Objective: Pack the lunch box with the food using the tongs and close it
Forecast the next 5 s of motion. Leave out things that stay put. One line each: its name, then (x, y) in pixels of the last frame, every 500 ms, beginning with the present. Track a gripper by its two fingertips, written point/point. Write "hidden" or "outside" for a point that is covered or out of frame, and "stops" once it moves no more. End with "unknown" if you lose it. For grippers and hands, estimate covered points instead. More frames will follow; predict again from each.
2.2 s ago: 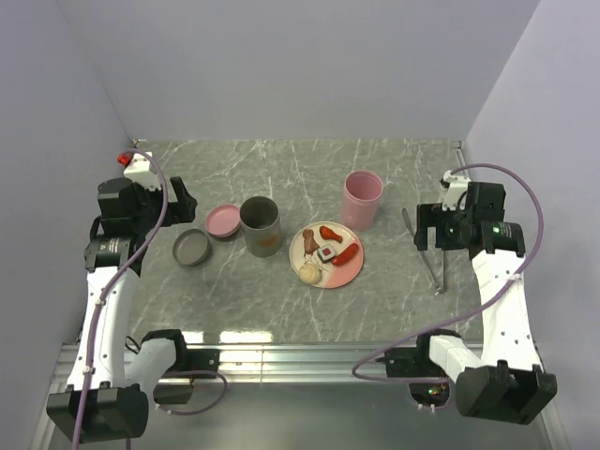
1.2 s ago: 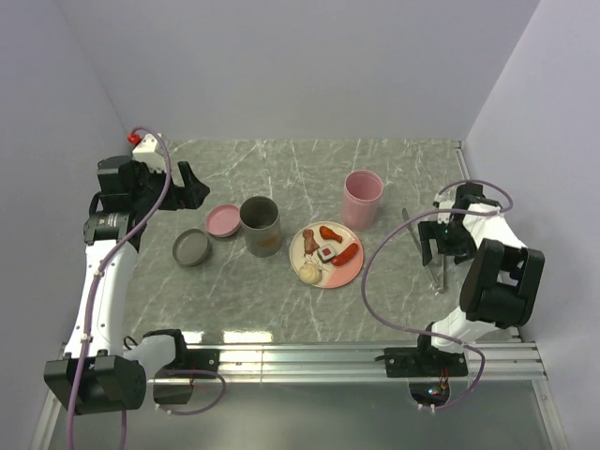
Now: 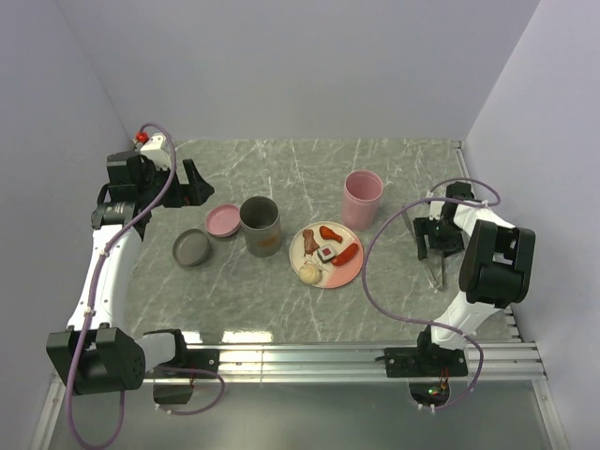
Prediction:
metal tongs: (429, 247) (429, 242) (430, 226) (432, 201) (418, 201) (384, 226) (359, 254) (350, 262) (348, 268) (348, 272) (350, 257)
cream steamed bun: (310, 273) (310, 273) (310, 273) (310, 273) (310, 273) (310, 273) (310, 273) (310, 273) (310, 273) (310, 272) (306, 250)
robot's right gripper: (420, 258)/(443, 256) (420, 253)/(441, 253) (423, 229)/(444, 229) (425, 212)/(445, 210) (423, 204)/(441, 196) (381, 245)/(391, 230) (360, 266)/(369, 251) (352, 274)/(361, 259) (352, 282)/(360, 269) (352, 283)/(359, 272) (352, 278)/(357, 270)

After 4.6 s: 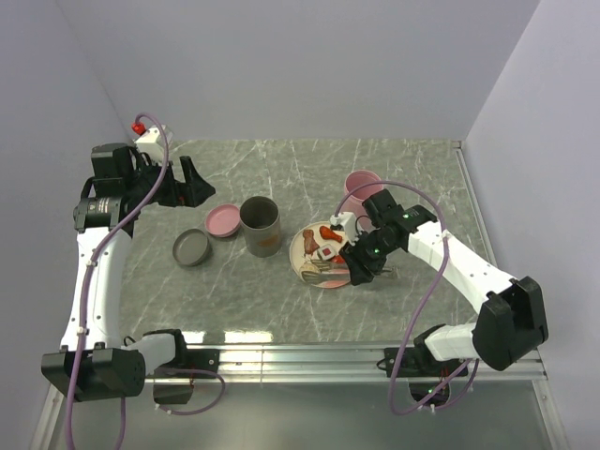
metal tongs: (348, 272) (350, 255) (387, 212) (411, 189) (410, 194) (396, 206) (376, 237) (368, 255) (361, 255) (357, 255) (355, 256)
cream steamed bun: (310, 272) (306, 247) (345, 189) (373, 164) hidden hidden hidden hidden hidden hidden hidden
robot's right gripper: (352, 283)/(359, 272) (352, 275)/(356, 267) (384, 214)/(391, 210) (408, 197)/(416, 194) (405, 207)/(414, 205) (401, 208)/(414, 204) (375, 248)/(386, 239) (368, 269)/(380, 260) (362, 265)/(375, 255) (357, 266)/(370, 255) (353, 267)/(364, 257)

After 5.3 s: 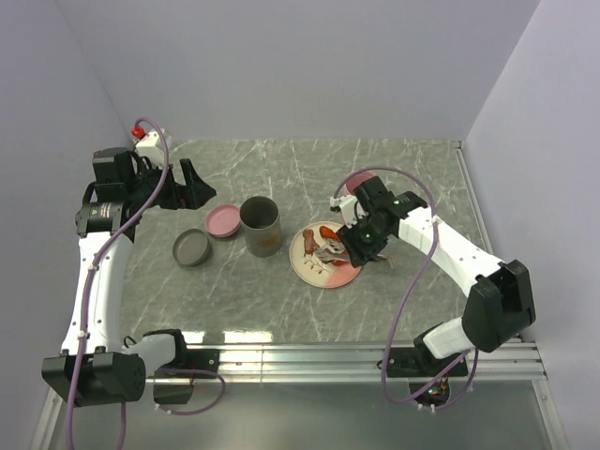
metal tongs: (353, 255) (352, 246) (389, 183) (397, 187) (400, 192) (400, 204) (394, 238) (385, 254) (380, 252) (376, 251) (368, 248)
sushi roll piece: (325, 251) (320, 238) (353, 162) (363, 171) (368, 193) hidden hidden hidden hidden hidden hidden
robot's right gripper: (354, 265)/(363, 257) (353, 254)/(361, 246) (387, 192)/(396, 186) (397, 198)/(407, 194) (395, 201)/(409, 195) (398, 213)/(410, 202) (395, 256)/(402, 241) (391, 265)/(395, 249) (389, 263)/(391, 247) (382, 259)/(383, 243) (377, 254)/(377, 244)

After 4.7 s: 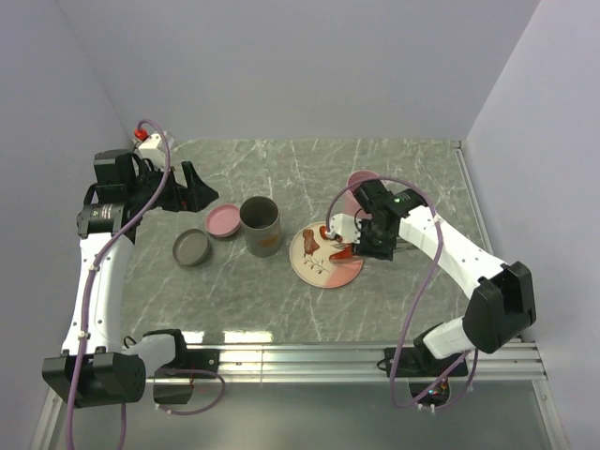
metal tongs: (372, 250) (365, 247) (358, 243) (338, 207) (308, 190) (291, 189) (291, 195) (318, 203) (356, 225) (366, 232) (364, 234)
red sausage: (344, 254) (338, 255) (331, 254) (300, 212) (267, 192) (253, 194) (255, 217) hidden hidden hidden hidden
robot's right gripper: (381, 258)/(381, 244) (374, 255)/(375, 246) (363, 253)/(365, 245) (343, 212)/(346, 203) (308, 200)/(311, 193) (294, 203)/(298, 197) (292, 209)/(298, 199) (310, 214)/(315, 203) (363, 234)/(371, 223) (366, 241)/(374, 230) (365, 247)/(373, 237)

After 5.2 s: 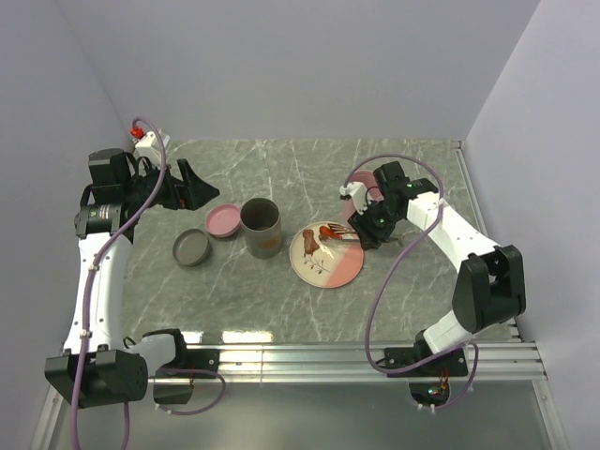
metal tongs: (363, 235) (358, 236) (341, 229) (324, 222) (308, 214) (316, 214) (331, 215) (339, 232) (346, 250) (341, 248) (338, 247)
orange-red chicken drumstick: (329, 233) (326, 233) (306, 225) (286, 216) (266, 207) hidden hidden hidden hidden hidden hidden
robot's right gripper: (364, 248)/(371, 238) (362, 248)/(368, 240) (369, 241)/(374, 233) (336, 219)/(341, 211) (308, 225)/(314, 217) (301, 222)/(310, 209) (328, 228)/(339, 216) (350, 250)/(363, 241) (347, 264)/(359, 254) (341, 265)/(353, 255) (337, 260)/(349, 250)

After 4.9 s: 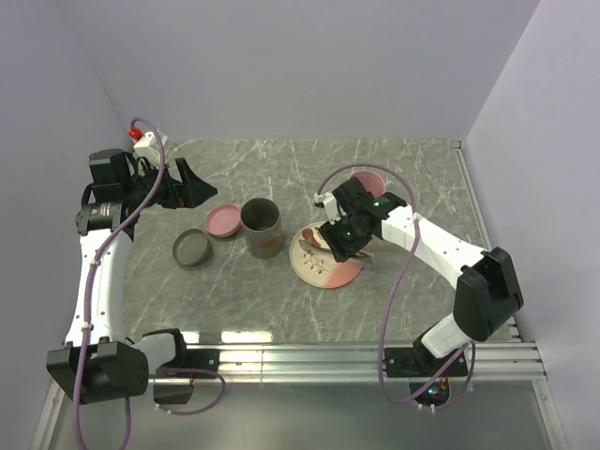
metal tongs: (337, 247) (341, 249) (345, 249) (341, 246) (334, 243) (333, 244) (334, 244) (339, 238) (348, 233) (348, 209) (334, 191)
brown meat piece: (311, 239) (312, 244) (313, 247) (313, 247) (314, 247) (314, 247) (315, 248) (316, 242) (323, 234) (313, 204) (293, 186)
robot's right gripper: (337, 260)/(349, 249) (340, 261)/(348, 254) (345, 258)/(352, 252) (341, 253)/(350, 245) (336, 254)/(346, 246) (334, 256)/(344, 247) (335, 253)/(343, 247) (342, 247)/(349, 242) (349, 243)/(357, 237) (348, 219)/(356, 213) (333, 198)/(340, 192)

